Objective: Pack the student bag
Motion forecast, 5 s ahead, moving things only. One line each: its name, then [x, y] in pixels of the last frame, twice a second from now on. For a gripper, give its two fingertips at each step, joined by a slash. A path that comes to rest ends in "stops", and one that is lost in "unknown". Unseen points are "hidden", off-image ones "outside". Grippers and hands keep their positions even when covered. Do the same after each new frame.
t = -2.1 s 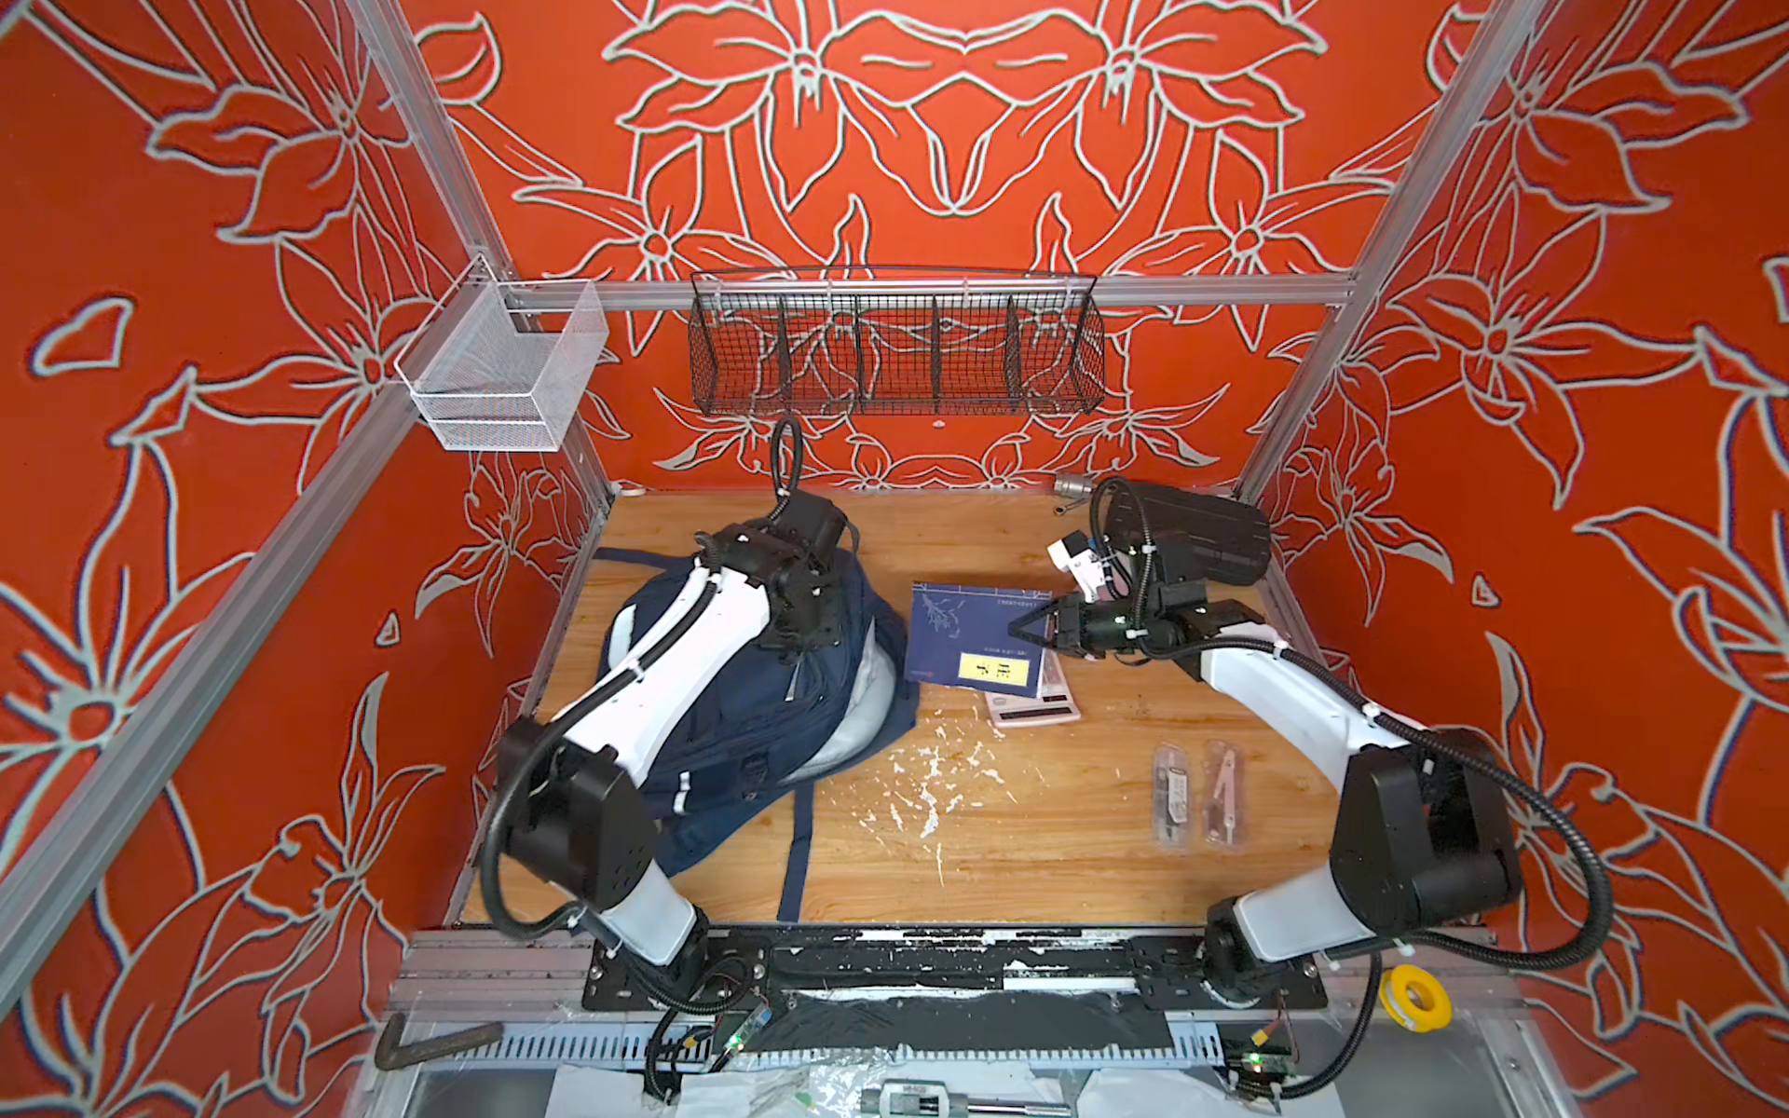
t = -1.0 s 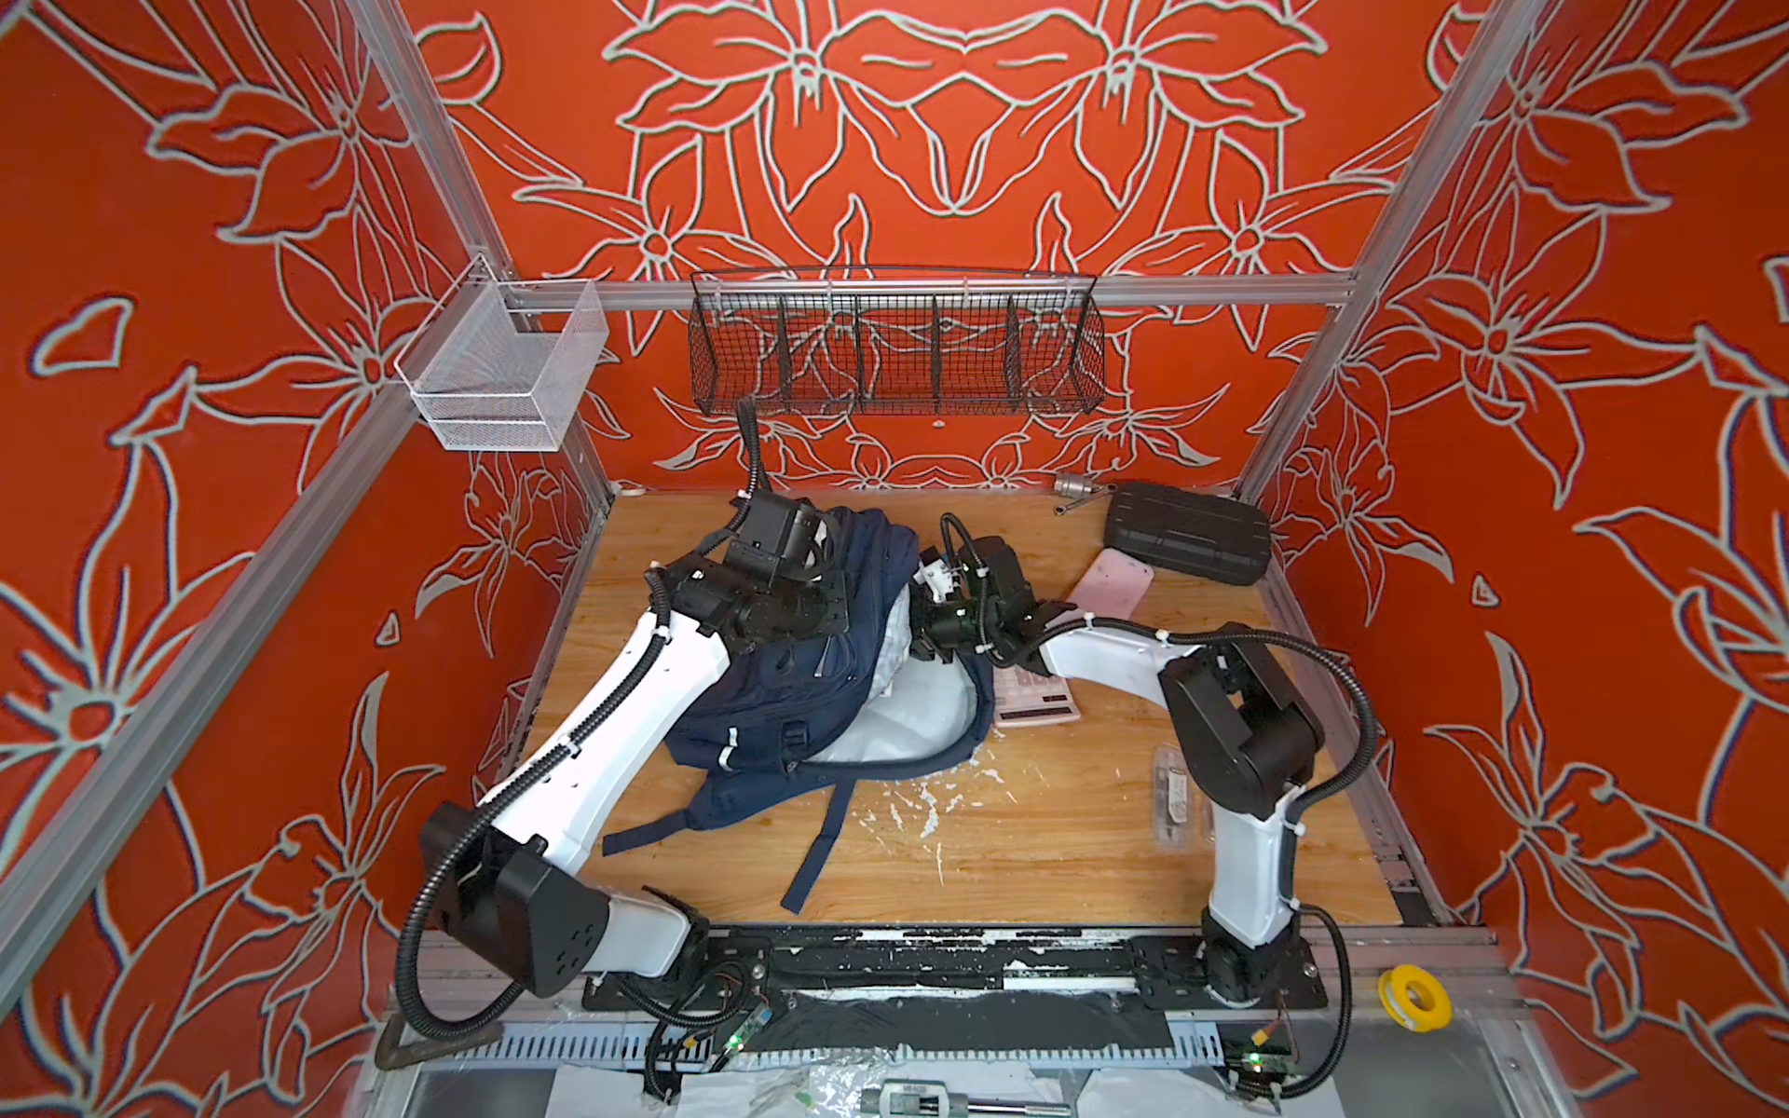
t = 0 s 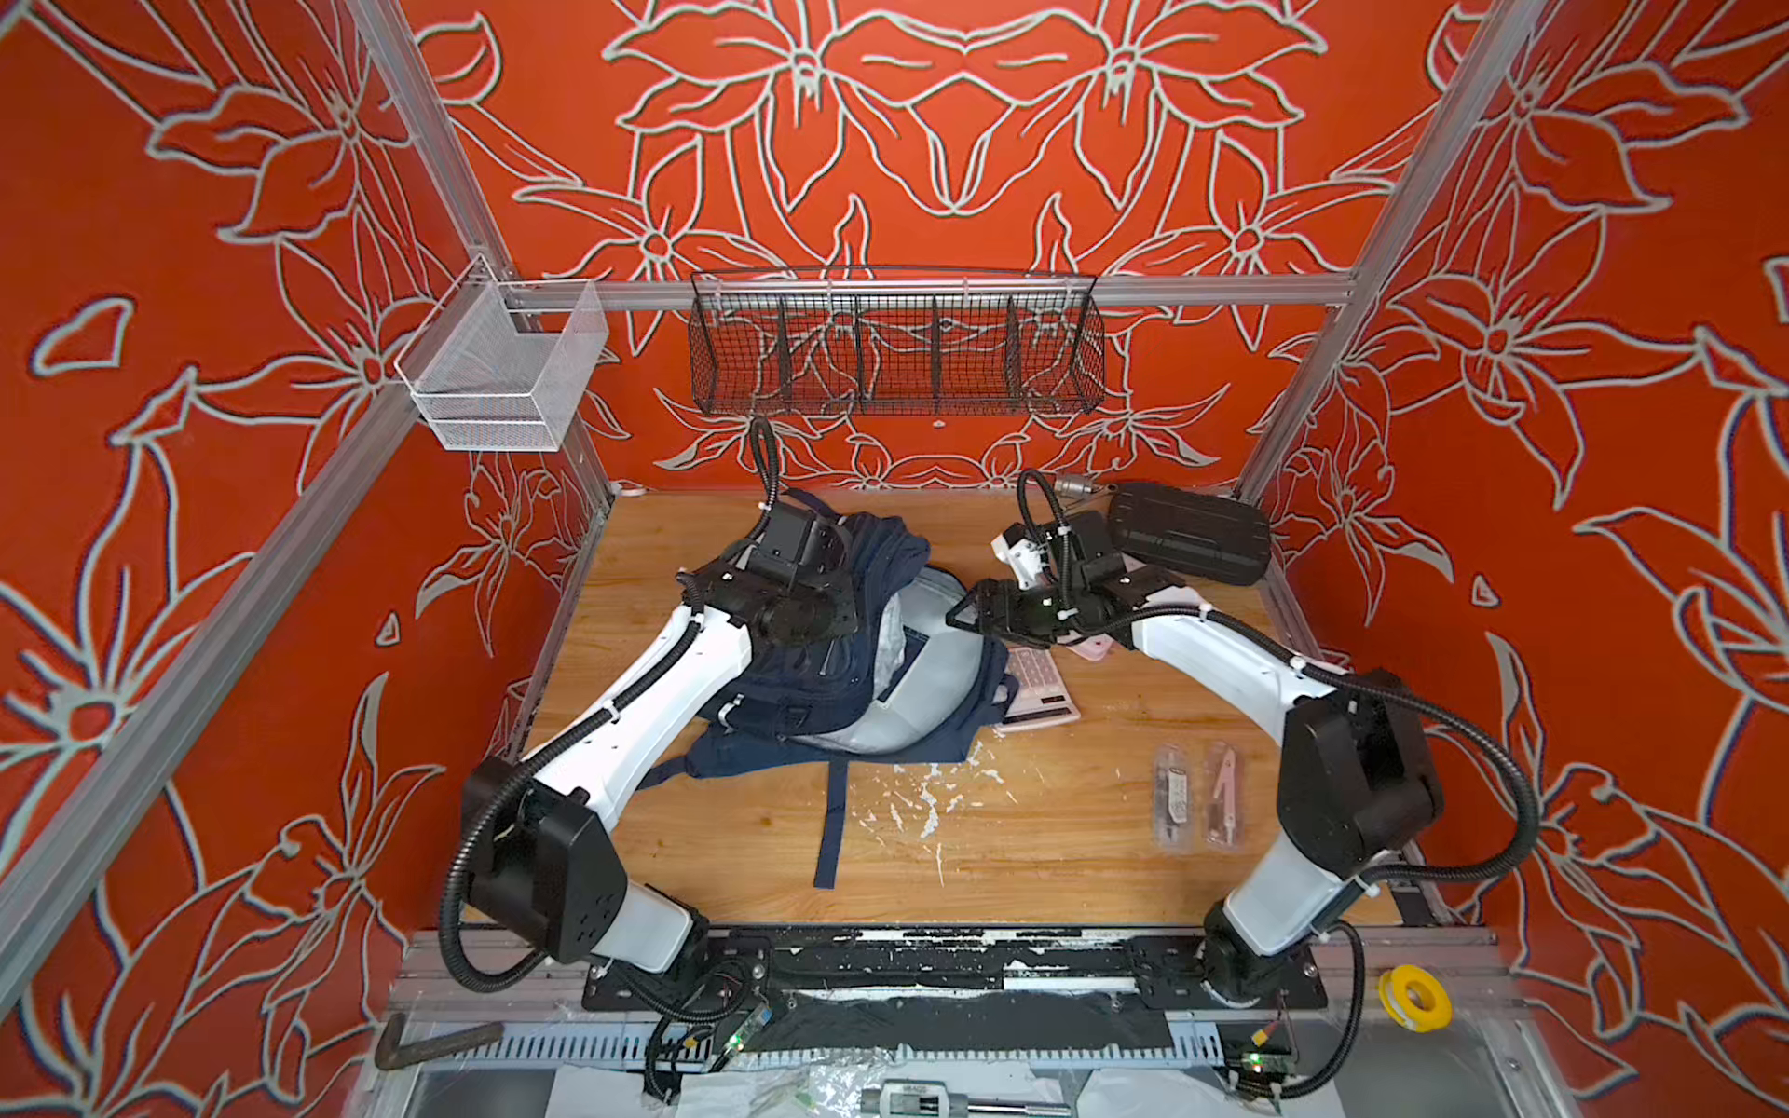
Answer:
navy blue backpack: [836, 654] [800, 660] [797, 662] [786, 657] [780, 646] [780, 646] [778, 646] [793, 632] [803, 634] stops
robot's left gripper: [844, 612]/[845, 612] [816, 612]/[833, 607] [784, 634]/[816, 657] [746, 705]/[760, 739] [739, 733]/[751, 769] [757, 710]/[771, 746] [771, 726]/[778, 745] [785, 713]/[785, 713] [801, 697]/[801, 697] [816, 693]/[817, 693] [820, 692]/[820, 692]
robot's right gripper: [947, 620]/[984, 630] [952, 611]/[992, 619] [928, 669]/[970, 673] [901, 691]/[917, 693] [922, 643]/[924, 644] [920, 644]/[923, 644] [913, 644]/[925, 645] [925, 614]/[953, 603] [884, 687]/[898, 658] [833, 711]/[840, 695] [835, 698]/[843, 686]

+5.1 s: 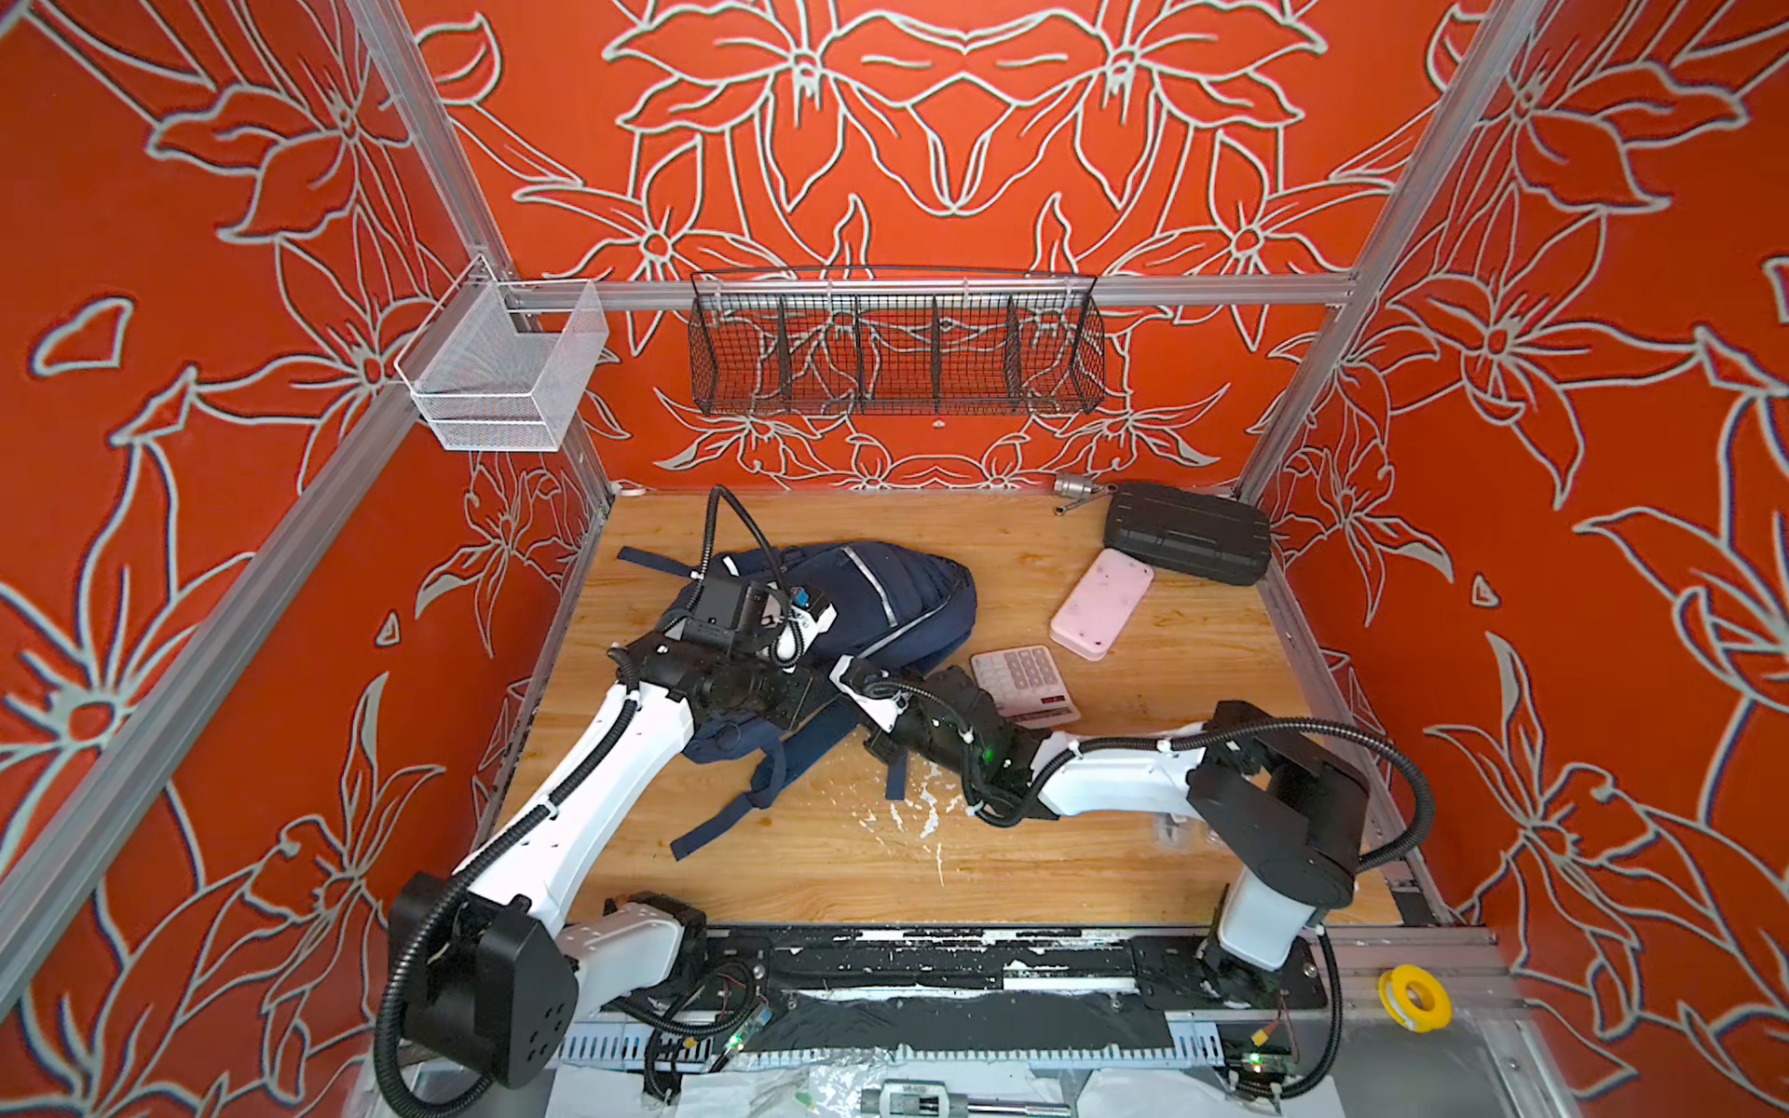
navy blue backpack: [808, 637] [808, 637] [801, 639] [789, 634] [799, 616] [834, 604] [830, 612] [817, 612] [802, 612] [802, 620] [813, 632]
robot's left gripper: [822, 692]/[822, 692] [821, 691]/[821, 691] [808, 698]/[808, 699] [783, 703]/[783, 703] [756, 686]/[756, 687] [748, 634]/[785, 626] [810, 711]/[828, 671] [827, 681]/[829, 676] [775, 659]/[775, 658] [745, 640]/[746, 639] [735, 702]/[759, 655]
robot's right gripper: [835, 696]/[842, 685] [840, 686]/[842, 683] [860, 677]/[862, 674] [923, 637]/[925, 635] [894, 674]/[896, 672] [860, 693]/[861, 690] [857, 692]/[859, 690] [856, 696]/[858, 693] [894, 656]/[896, 654] [875, 688]/[877, 686] [831, 723]/[832, 721]

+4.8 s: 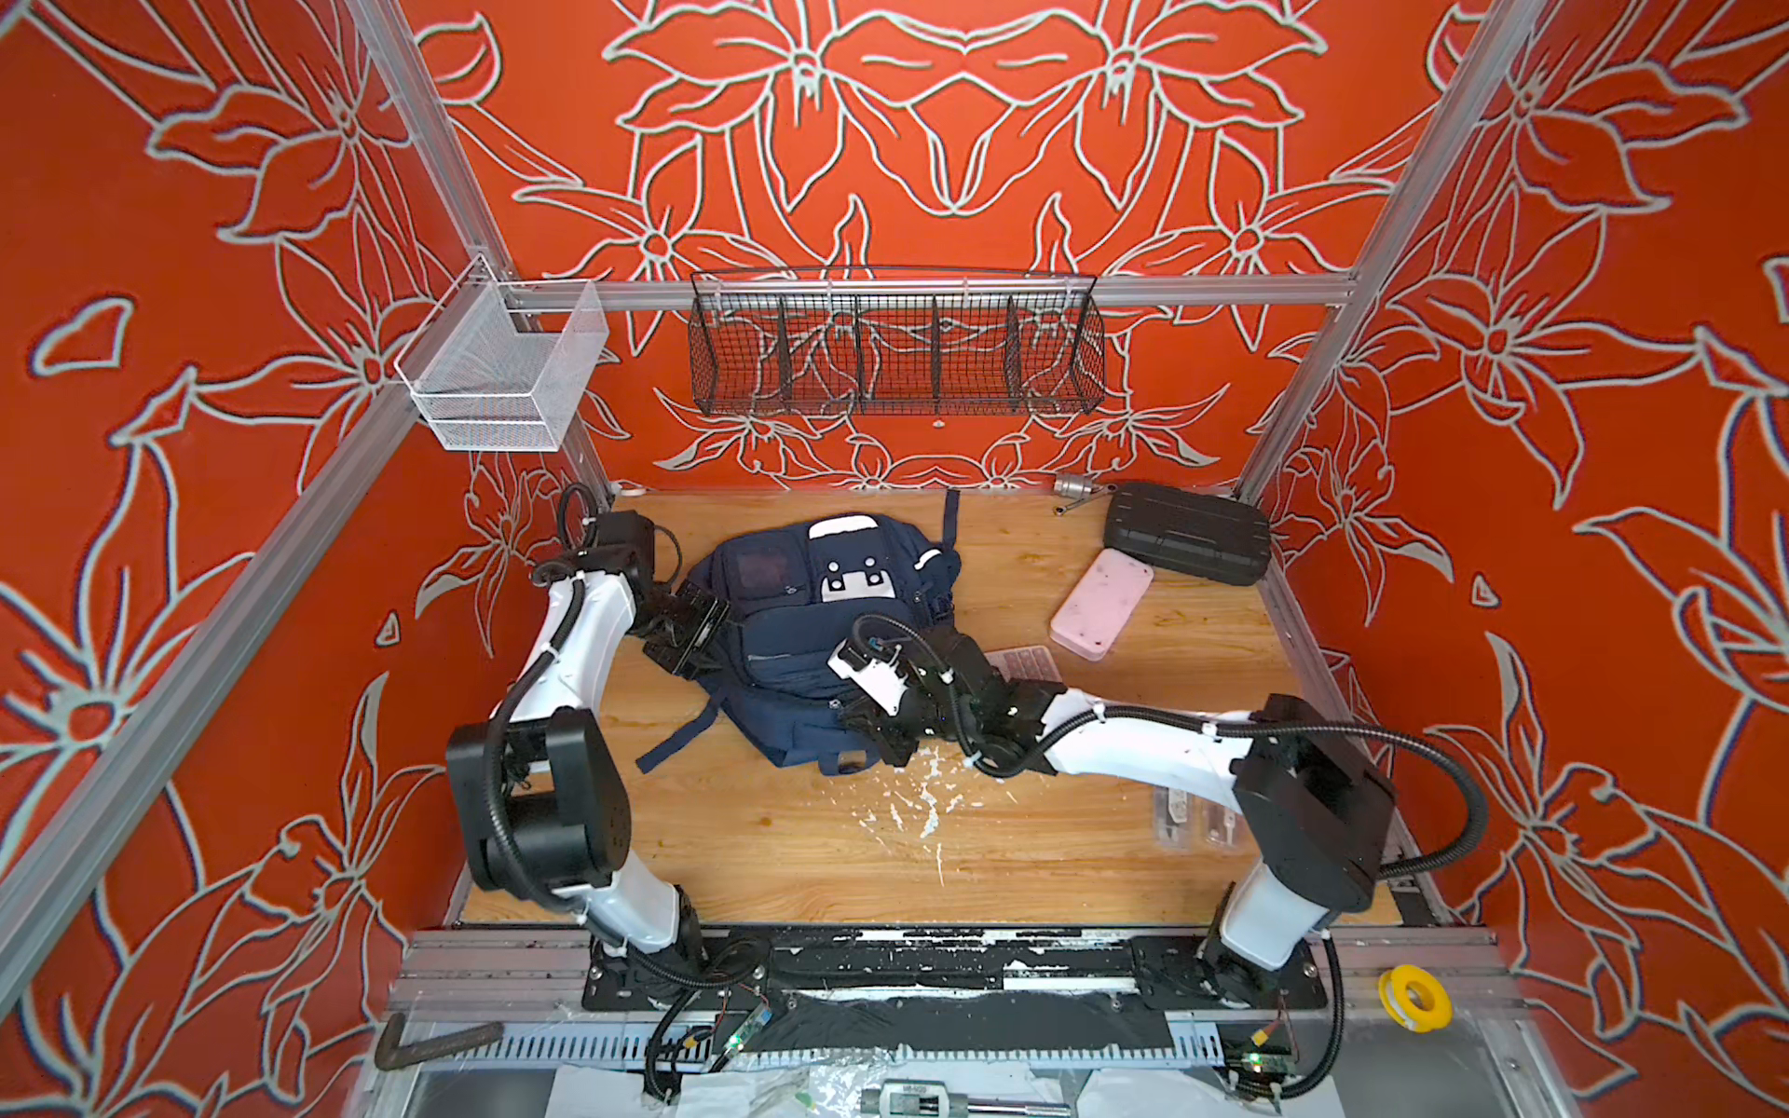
robot's left gripper: [722, 663]/[745, 626] [778, 753]/[791, 705] [791, 734]/[801, 687] [791, 735]/[800, 697] [797, 710]/[797, 710] [759, 675]/[759, 675] [757, 685]/[757, 684] [759, 683]/[759, 683] [758, 684]/[758, 684] [739, 693]/[739, 693] [752, 705]/[753, 705]
robot's right gripper: [839, 719]/[840, 717] [827, 724]/[829, 722] [828, 736]/[830, 734] [828, 743]/[830, 740] [840, 727]/[841, 725] [896, 665]/[898, 663] [927, 633]/[930, 632] [938, 627]/[941, 626] [941, 631]/[943, 630] stops

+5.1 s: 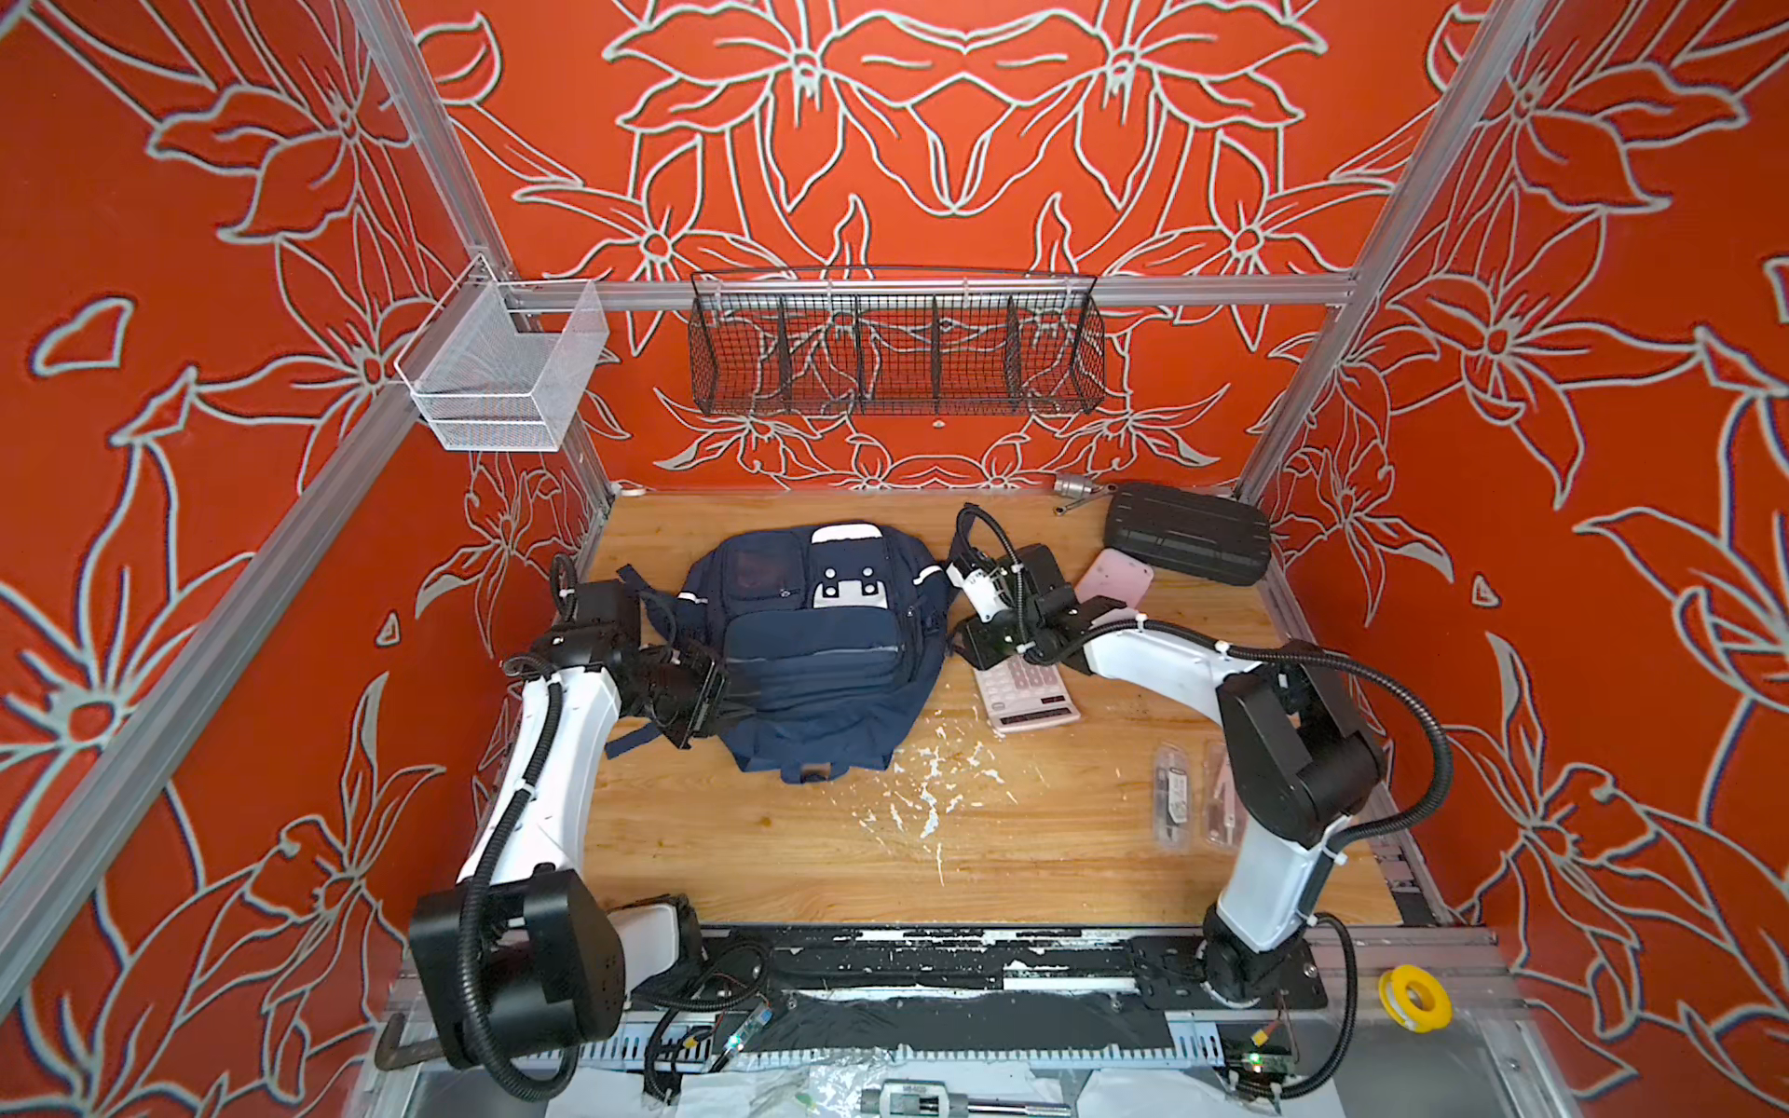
navy blue backpack: [813, 643] [816, 657] [813, 657] [809, 654] [805, 655] [805, 677] [804, 685] stops
robot's left gripper: [754, 708]/[761, 691] [769, 659]/[811, 632] [844, 670]/[876, 708] [848, 671]/[864, 707] [851, 666]/[852, 667] [832, 668]/[833, 670] [825, 675]/[826, 677] [824, 694]/[825, 696] stops
robot's right gripper: [945, 642]/[961, 633] [963, 623]/[992, 598] [999, 660]/[1034, 630] [1008, 669]/[1044, 641] [996, 654]/[1024, 631] [941, 630]/[956, 608] [919, 620]/[923, 597] [927, 640]/[925, 621] [917, 655]/[914, 639] stops

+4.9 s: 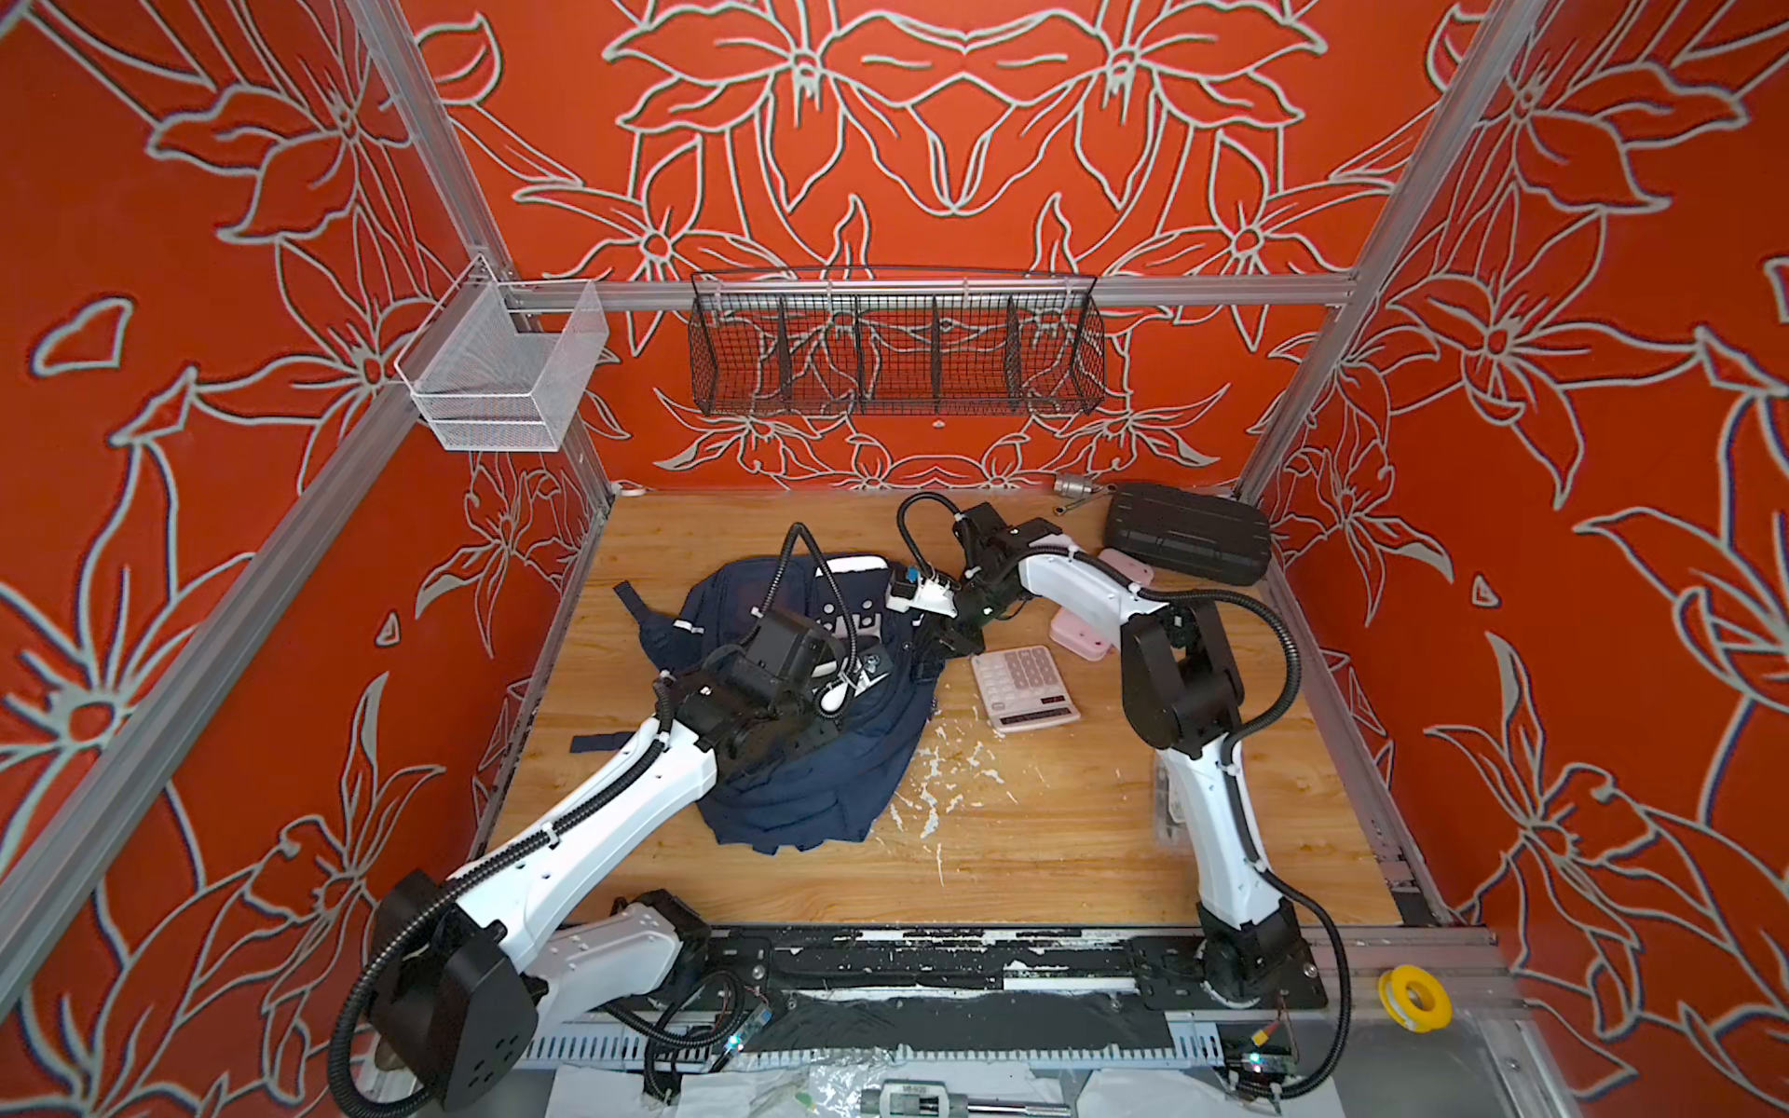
navy blue backpack: [802, 693] [802, 693] [802, 693] [802, 693] [800, 691] [800, 690] [797, 702] [793, 716] stops
robot's left gripper: [828, 696]/[829, 698] [828, 697]/[829, 698] [829, 698]/[830, 699] [830, 698]/[830, 699] [830, 698]/[831, 699] [827, 696]/[828, 697] [819, 681]/[820, 682] [814, 685]/[816, 685] [840, 688]/[841, 688] [844, 676]/[846, 675] [847, 666]/[848, 666]
robot's right gripper: [913, 661]/[912, 649] [917, 655]/[917, 649] [913, 652]/[912, 639] [911, 660]/[911, 648] [908, 657]/[908, 653] [910, 653]/[910, 651] [904, 649]/[904, 647] [896, 659]/[896, 656] [887, 639]/[888, 637] [900, 662]/[900, 660] [887, 693]/[887, 691]

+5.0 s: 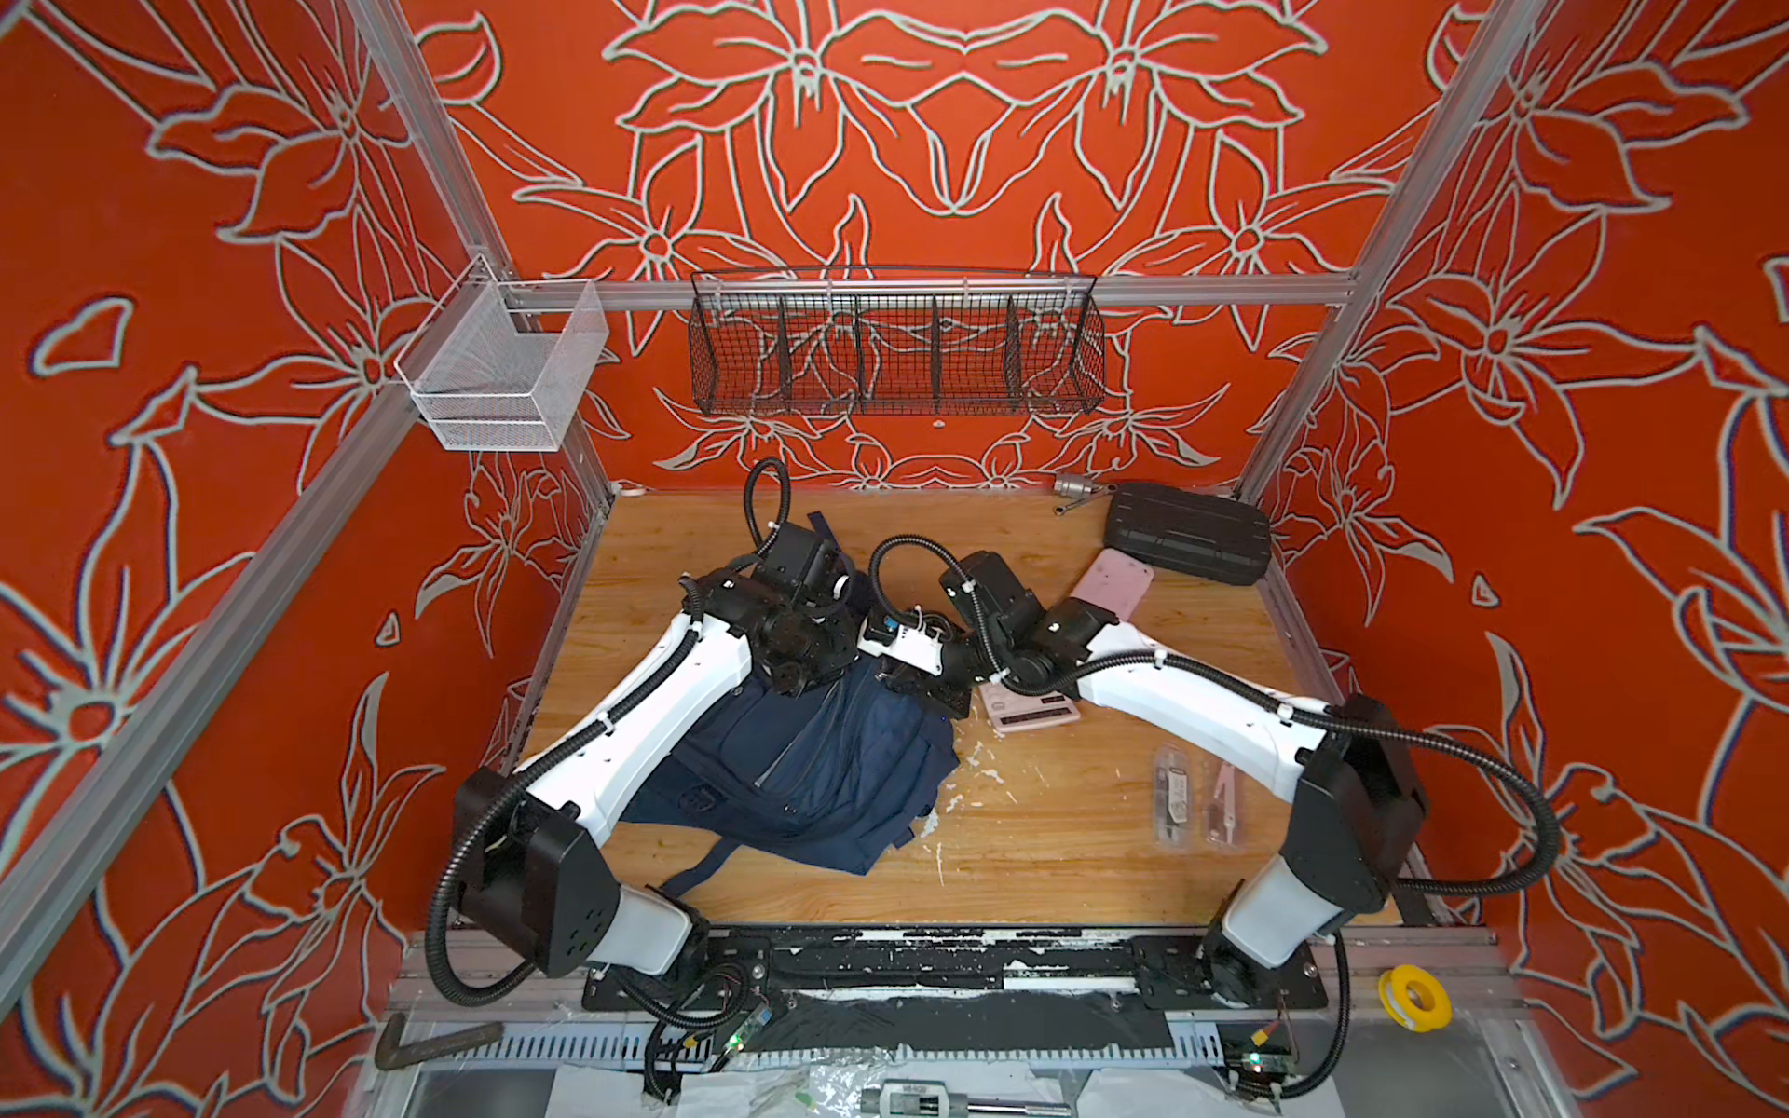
robot's left gripper: [847, 667]/[848, 666] [852, 651]/[854, 650] [781, 619]/[847, 612] [801, 701]/[860, 722] [838, 720]/[862, 732] [836, 717]/[865, 731] [793, 695]/[843, 721] [810, 705]/[858, 731] [849, 714]/[850, 714] [831, 687]/[832, 687] [846, 650]/[847, 650]

